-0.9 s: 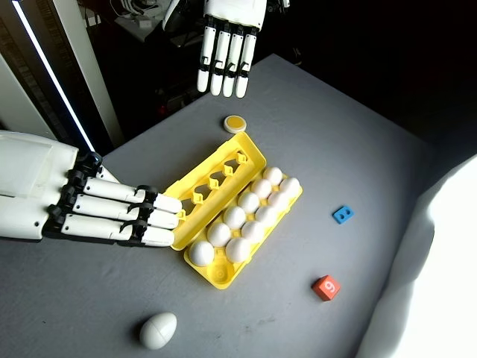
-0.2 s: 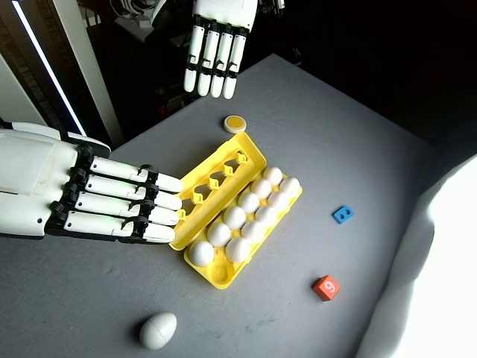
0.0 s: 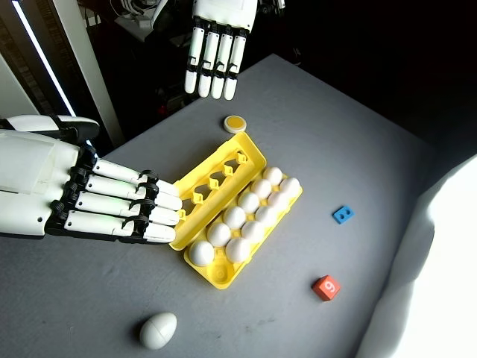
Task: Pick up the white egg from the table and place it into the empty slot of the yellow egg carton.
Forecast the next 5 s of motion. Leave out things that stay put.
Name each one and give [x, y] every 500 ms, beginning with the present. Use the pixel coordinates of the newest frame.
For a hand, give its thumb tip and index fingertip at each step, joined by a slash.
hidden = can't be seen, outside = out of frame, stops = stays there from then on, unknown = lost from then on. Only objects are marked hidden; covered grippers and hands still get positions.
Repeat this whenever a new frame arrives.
left white robot hand: [98, 129]/[178, 193] [106, 185]/[161, 236] [124, 237]/[174, 286] [133, 286]/[177, 334] [139, 309]/[175, 348] [144, 316]/[174, 346] [147, 318]/[176, 338] [169, 299]/[196, 319] [190, 279]/[217, 301] [212, 254]/[238, 274] [214, 251]/[241, 271]
right white robot hand: [153, 27]/[189, 92] [151, 30]/[186, 95] [151, 30]/[185, 95] [151, 30]/[186, 95] [157, 30]/[195, 94] [166, 33]/[208, 96] [167, 35]/[209, 97] [169, 38]/[210, 98] [170, 40]/[211, 100] [166, 44]/[203, 105] [166, 49]/[202, 110]

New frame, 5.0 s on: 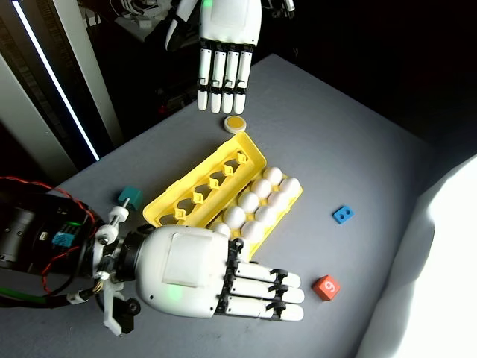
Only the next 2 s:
left white robot hand: [214, 251]/[241, 271] [212, 254]/[244, 274] [213, 239]/[252, 268] [164, 240]/[212, 283] [114, 232]/[167, 287]

